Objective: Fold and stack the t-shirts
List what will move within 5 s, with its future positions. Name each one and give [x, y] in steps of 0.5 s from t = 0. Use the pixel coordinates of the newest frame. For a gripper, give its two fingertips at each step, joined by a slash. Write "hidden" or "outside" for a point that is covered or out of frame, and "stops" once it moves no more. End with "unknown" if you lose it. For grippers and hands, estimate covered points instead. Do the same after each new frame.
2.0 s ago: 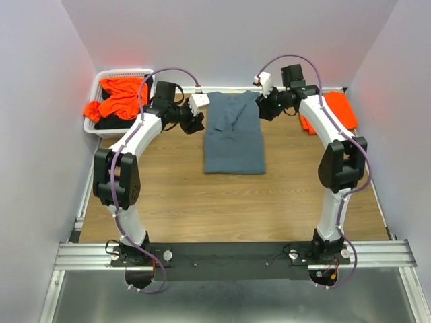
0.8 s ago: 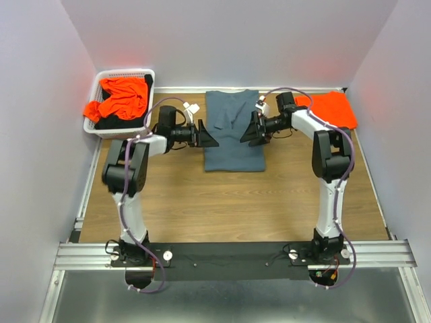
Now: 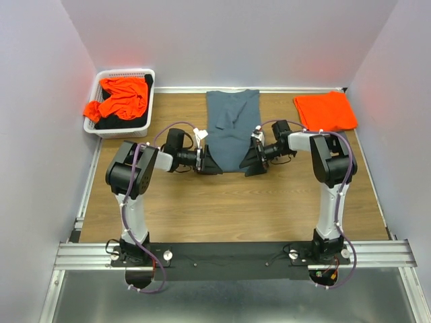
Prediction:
robot's left gripper: [217, 172]/[223, 172] [232, 166]/[237, 169] [231, 169]/[237, 168] [221, 144]/[229, 154] [215, 166]/[215, 171] [216, 172]/[216, 179] [216, 172]/[216, 172] [214, 170]/[214, 170] [215, 166]/[214, 172] [214, 171]/[214, 171] [215, 153]/[215, 153]
robot's right gripper: [240, 167]/[245, 175] [242, 153]/[246, 160] [245, 159]/[251, 167] [249, 155]/[257, 158] [258, 169]/[262, 163] [259, 175]/[263, 168] [262, 168]/[262, 168] [262, 168]/[262, 168] [262, 169]/[262, 169] [263, 170]/[263, 170] [264, 152]/[264, 152]

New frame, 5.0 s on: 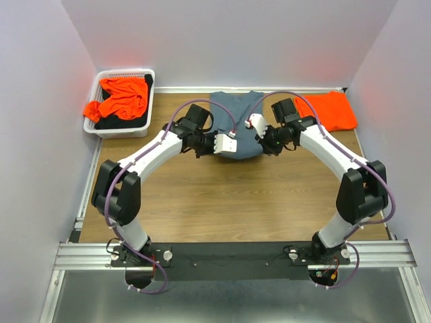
blue-grey t-shirt: [238, 126] [241, 161] [239, 179] [236, 182] [233, 196] stops
robot's left gripper: [215, 153]/[215, 153] [217, 191]/[217, 191] [214, 163]/[214, 163] [210, 168]/[210, 168] [207, 175]/[206, 184] [232, 179]/[230, 188] [234, 184]/[233, 189] [234, 189]/[234, 189] [236, 180]/[236, 180] [236, 170]/[236, 170] [235, 175]/[235, 175]
robot's right gripper: [264, 152]/[264, 152] [273, 182]/[273, 182] [268, 172]/[268, 172] [259, 173]/[259, 173] [259, 182]/[262, 179] [244, 165]/[245, 165] [240, 165]/[241, 165] [234, 173]/[235, 173] [235, 183]/[236, 183] [235, 184]/[236, 184] [234, 176]/[235, 176]

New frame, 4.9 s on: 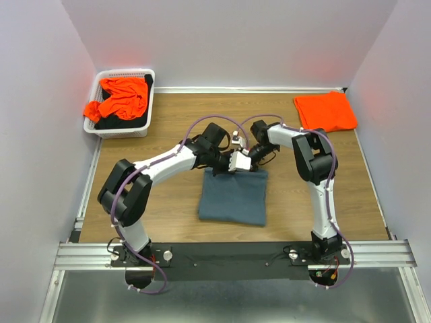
blue-grey t-shirt: [234, 197] [234, 197] [233, 199] [234, 196] [236, 192] [236, 191] [236, 191] [236, 191] [237, 190] [239, 187] [241, 183]
robot's left gripper: [235, 174]/[235, 174] [236, 180]/[236, 180] [237, 171]/[237, 171] [236, 166]/[236, 166] [233, 157]/[233, 164] [217, 155]/[219, 161] [218, 164]/[219, 168] [218, 166]/[220, 169] [218, 166]/[220, 168] [218, 164]/[219, 165] [217, 163]/[217, 163]
robot's right gripper: [234, 180]/[235, 181] [233, 168]/[234, 168] [235, 181]/[235, 181] [235, 182]/[235, 182] [240, 167]/[243, 165] [255, 150]/[260, 146] [258, 169]/[264, 165] [259, 172]/[264, 169] [265, 168]/[265, 168] [272, 160]/[272, 160] [273, 166]/[273, 166]

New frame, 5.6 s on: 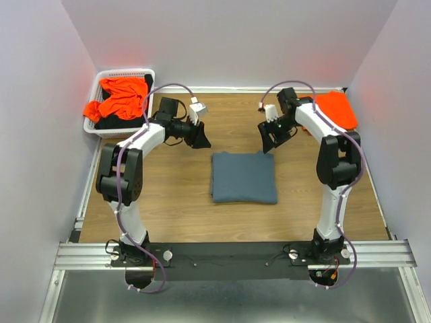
blue-grey t-shirt: [244, 178] [244, 175] [244, 164] [244, 164] [244, 163] [245, 163] [246, 160] [248, 158] [250, 151] stops
robot's left gripper: [208, 141]/[212, 146] [231, 159]/[235, 164] [215, 145]/[221, 147] [235, 166]/[240, 168] [231, 170]/[237, 173] [238, 181]/[243, 182] [225, 173]/[231, 175] [224, 181]/[230, 182] [233, 146]/[240, 156] [266, 165]/[266, 177] [278, 169]/[277, 176]
robot's right gripper: [264, 152]/[274, 147] [247, 156]/[254, 158] [248, 143]/[256, 146] [247, 162]/[254, 169] [254, 160]/[260, 167] [251, 171]/[255, 181] [256, 169]/[262, 178] [253, 167]/[259, 174] [258, 147]/[268, 146] [282, 128]/[299, 127] [291, 144]/[306, 150]

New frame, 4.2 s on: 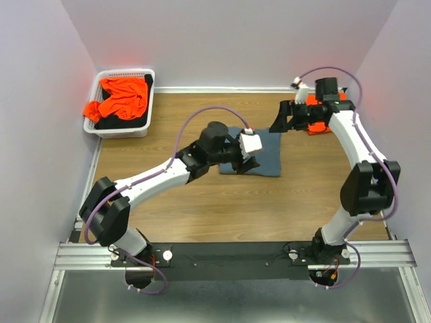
blue-grey t-shirt: [250, 151] [250, 151] [250, 151] [250, 151] [250, 151] [252, 153] [254, 154] [266, 140] [284, 125] [296, 115] [301, 110]
robot's left gripper: [254, 147]/[259, 163] [271, 171]/[271, 178] [276, 174]/[274, 181] [275, 174]/[275, 175] [276, 175]/[276, 175] [279, 168]/[279, 168] [282, 167]/[282, 167] [275, 160]/[276, 166] [251, 153]/[255, 171] [243, 159]/[247, 177] [243, 159]/[247, 177]
robot's right gripper: [270, 130]/[284, 129] [294, 134]/[310, 138] [289, 148]/[304, 155] [284, 154]/[297, 162] [280, 154]/[288, 167] [273, 152]/[279, 164] [271, 144]/[274, 152] [272, 138]/[272, 138] [292, 109]/[292, 109] [302, 92]/[302, 92] [306, 90]/[306, 90]

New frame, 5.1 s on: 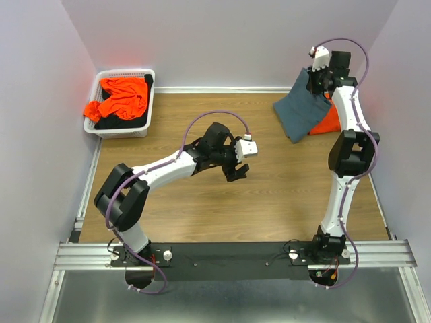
blue-grey t-shirt: [302, 109] [309, 102] [312, 94] [312, 95] [310, 98] [310, 101] [314, 103] [319, 108] [323, 111] [327, 113] [327, 114]
robot's left gripper: [243, 159]/[247, 177] [243, 157]/[247, 175] [243, 156]/[247, 174] [243, 157]/[247, 175] [242, 159]/[246, 177] [242, 159]/[246, 177] [242, 159]/[246, 177] [241, 160]/[245, 178] [240, 162]/[244, 180] [233, 154]/[239, 171] [195, 129]/[206, 142]
robot's right gripper: [308, 87]/[308, 87] [311, 81]/[311, 81] [314, 74]/[314, 74] [315, 74]/[315, 74] [313, 76]/[313, 76] [313, 80]/[313, 80] [319, 81]/[319, 81] [328, 85]/[328, 85] [334, 94]/[334, 94] [330, 94]/[349, 88] [312, 92]/[333, 86]

